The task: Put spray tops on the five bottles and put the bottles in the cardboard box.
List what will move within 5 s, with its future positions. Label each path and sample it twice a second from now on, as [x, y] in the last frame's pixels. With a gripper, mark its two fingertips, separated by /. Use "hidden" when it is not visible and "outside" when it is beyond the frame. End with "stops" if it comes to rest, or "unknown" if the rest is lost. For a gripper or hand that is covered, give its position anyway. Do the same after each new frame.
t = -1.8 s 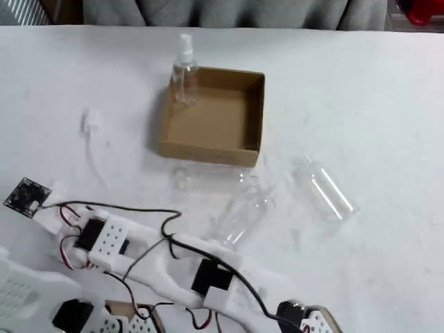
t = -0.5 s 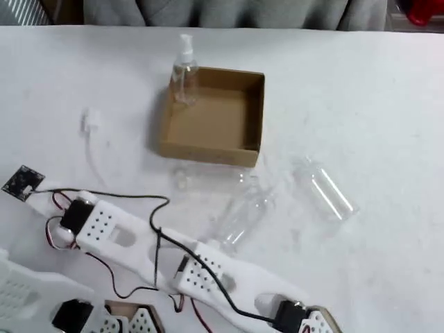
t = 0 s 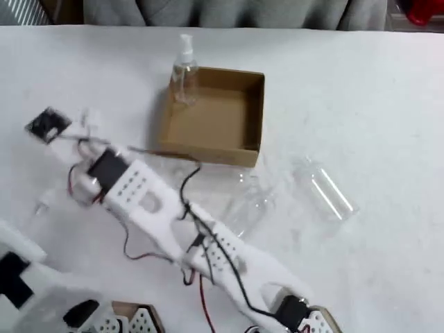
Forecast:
white spray top: hidden hidden hidden hidden [278, 84] [271, 33] [172, 19] [149, 19] [146, 19] [142, 33] [153, 66]
clear plastic bottle: hidden [3, 142] [55, 149] [108, 156] [149, 159] [146, 148] [155, 141] [156, 141] [157, 142] [157, 143] [155, 147]
left gripper: outside [0, 142]/[19, 142] [46, 147]/[73, 149] [93, 152]/[127, 156] [130, 153]/[170, 159] [130, 140]/[169, 148] [139, 135]/[176, 142] [139, 135]/[176, 142] [140, 136]/[177, 144] [140, 136]/[176, 146] [140, 137]/[173, 149]
right gripper: [85, 177]/[92, 169] [104, 146]/[114, 135] [160, 124]/[178, 116] [217, 103]/[243, 96] [259, 77]/[294, 71] [246, 29]/[291, 23] [149, 12]/[185, 1] [129, 10]/[158, 0] [126, 10]/[155, 0] [124, 26]/[152, 17] [136, 62]/[162, 56]

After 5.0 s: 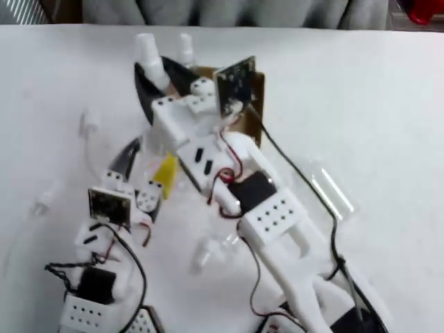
white spray top: [153, 66] [167, 90] [168, 98] [162, 109] [158, 114] [154, 119] [150, 123] [148, 123] [132, 121] [124, 109] [139, 92]
clear plastic bottle: [155, 147] [155, 149] [154, 150] [153, 150] [152, 149] [152, 148] [152, 148] [150, 148] [141, 145] [135, 135] [147, 125]
left gripper: [140, 137]/[173, 149] [141, 137]/[170, 155] [140, 137]/[167, 158] [138, 136]/[164, 160] [137, 136]/[167, 154] [137, 135]/[170, 148] [136, 135]/[172, 144] [135, 135]/[169, 148] [123, 132]/[159, 138] [117, 124]/[154, 126] [129, 118]/[166, 121]
right gripper: [136, 62]/[162, 56] [151, 89]/[178, 84] [152, 97]/[179, 93] [148, 106]/[174, 101] [161, 104]/[180, 100] [174, 102]/[187, 100] [180, 101]/[188, 100] [164, 104]/[171, 103] [185, 126]/[191, 125] [185, 156]/[191, 155] [166, 176]/[172, 172]

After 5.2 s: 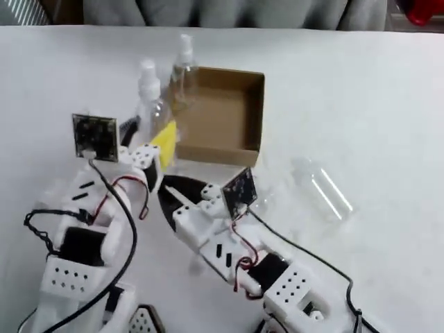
white spray top: [150, 85] [148, 95] [146, 106] [144, 116] [157, 88] [171, 83] [177, 77] stops
clear plastic bottle: [155, 122] [158, 125] [160, 128] [163, 131] [172, 110] [179, 106] [180, 102] stops
left gripper: [138, 116]/[174, 121] [138, 118]/[175, 122] [138, 120]/[176, 124] [137, 122]/[176, 126] [151, 101]/[187, 104] [162, 99]/[196, 102] [167, 94]/[198, 97] [167, 92]/[197, 95] stops
right gripper: [159, 180]/[164, 176] [167, 175]/[173, 171] [176, 170]/[181, 167] [184, 166]/[189, 162] [203, 153]/[208, 151] stops

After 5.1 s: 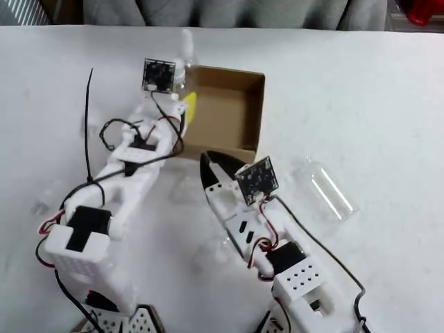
left gripper: [166, 89]/[196, 92] [165, 92]/[194, 96] [164, 92]/[196, 97] [162, 93]/[196, 99] [161, 94]/[197, 104] [156, 100]/[194, 111] [147, 115]/[185, 127] [126, 157]/[162, 165] [122, 177]/[154, 181] [126, 180]/[140, 191] [127, 181]/[139, 191]
right gripper: [203, 153]/[208, 151] [203, 153]/[208, 151] [203, 153]/[208, 151] [203, 153]/[208, 151] [203, 153]/[208, 151] [203, 153]/[208, 151] [203, 153]/[208, 151] [204, 155]/[210, 152] [221, 161]/[226, 158] [268, 166]/[273, 166] [284, 182]/[291, 182]

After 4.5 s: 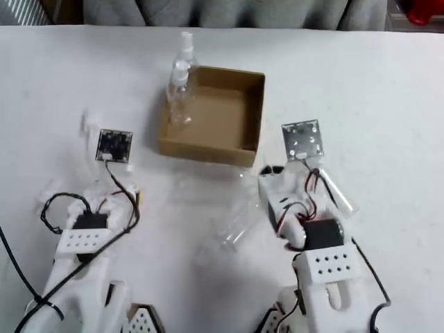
clear plastic bottle: [243, 217] [243, 217] [243, 217] [243, 217] [245, 219] [263, 219] [254, 219] [191, 228] [177, 223] [161, 218] [151, 214]
left gripper: [126, 180]/[140, 191] [127, 181]/[139, 191] [127, 181]/[139, 191] [127, 181]/[139, 191] [127, 181]/[139, 191] [127, 181]/[139, 191] [126, 181]/[137, 191] [119, 182]/[131, 191] stops
right gripper: [268, 166]/[273, 166] [284, 182]/[291, 182] [294, 191]/[305, 191] [276, 193]/[297, 192] [253, 200]/[276, 197] [264, 196]/[282, 198] [250, 194]/[266, 195] [188, 200]/[203, 196] [179, 195]/[194, 192] [178, 194]/[196, 187] [207, 209]/[225, 194]

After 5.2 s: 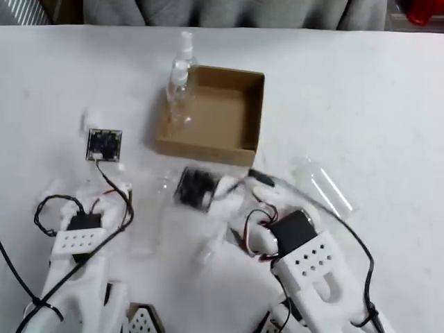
left gripper: [118, 181]/[130, 190] [118, 181]/[130, 190] [118, 181]/[130, 190] [118, 180]/[130, 189] [118, 180]/[130, 189] [118, 180]/[130, 189] [118, 180]/[130, 189] [120, 181]/[135, 189] [123, 181]/[141, 189] [126, 182]/[147, 189] [133, 178]/[159, 185]
right gripper: [229, 222]/[243, 203] [225, 255]/[226, 234] [207, 259]/[206, 237] [203, 256]/[205, 239] [225, 237]/[229, 225] [253, 214]/[259, 207] [280, 191]/[288, 188] [285, 186]/[293, 185] [283, 186]/[291, 185] stops

